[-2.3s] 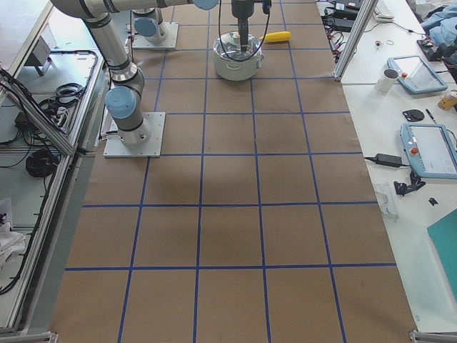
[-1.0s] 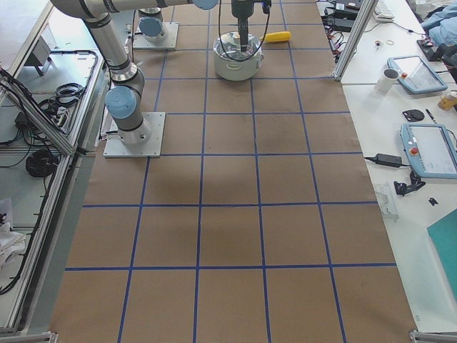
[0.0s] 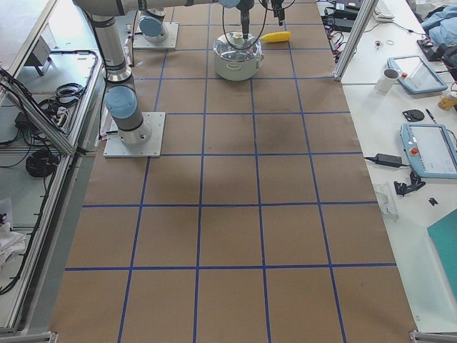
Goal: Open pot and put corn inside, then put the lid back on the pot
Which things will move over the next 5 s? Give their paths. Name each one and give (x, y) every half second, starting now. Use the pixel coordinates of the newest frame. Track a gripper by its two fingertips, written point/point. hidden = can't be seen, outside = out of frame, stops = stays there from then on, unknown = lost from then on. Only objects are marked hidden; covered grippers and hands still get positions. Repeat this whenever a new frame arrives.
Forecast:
yellow corn cob: (276, 36) (276, 36) (276, 36) (276, 36) (277, 33) (279, 23) (273, 18) (266, 13) (255, 24) (242, 40) (240, 46)
robot's left gripper: (273, 19)/(278, 27) (272, 26)/(278, 33) (273, 31)/(279, 37) (272, 35)/(278, 41) (274, 38)/(277, 41) (277, 28)/(280, 31) (276, 14)/(278, 17) (269, 12)/(270, 14) (254, 32)/(255, 35) (243, 44)/(243, 47) (241, 45)/(242, 50)
robot's right gripper: (245, 26)/(246, 39) (241, 28)/(241, 39) (238, 32)/(238, 43) (239, 35)/(239, 45) (239, 39)/(239, 45) (240, 35)/(240, 41) (244, 26)/(244, 33) (239, 27)/(238, 34) (234, 29)/(234, 36) stops

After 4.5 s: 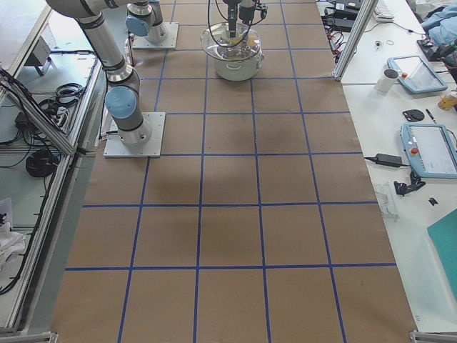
yellow corn cob: (241, 41) (240, 47) (239, 52) stops
robot's left gripper: (242, 44)/(243, 47) (241, 45)/(242, 50) (236, 39)/(237, 48) (241, 25)/(242, 34) outside/(251, 9) outside outside outside outside outside outside
robot's right gripper: (234, 29)/(233, 37) (233, 30)/(233, 37) (233, 30)/(233, 37) (233, 29)/(232, 36) (231, 25)/(231, 32) (238, 25)/(237, 31) (240, 29)/(240, 35) (240, 32)/(239, 38) (241, 34)/(240, 40) stops

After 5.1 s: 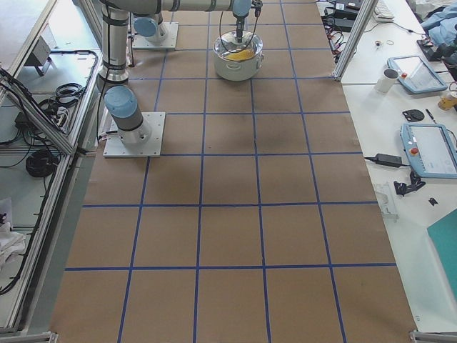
robot's right gripper: (241, 38)/(240, 43) (240, 38)/(239, 44) (239, 37)/(237, 43) (239, 37)/(237, 43) (239, 37)/(237, 43) (239, 38)/(238, 44) (239, 38)/(237, 44) (238, 38)/(236, 45) (241, 28)/(239, 40) (242, 23)/(241, 36) (247, 27)/(246, 41)

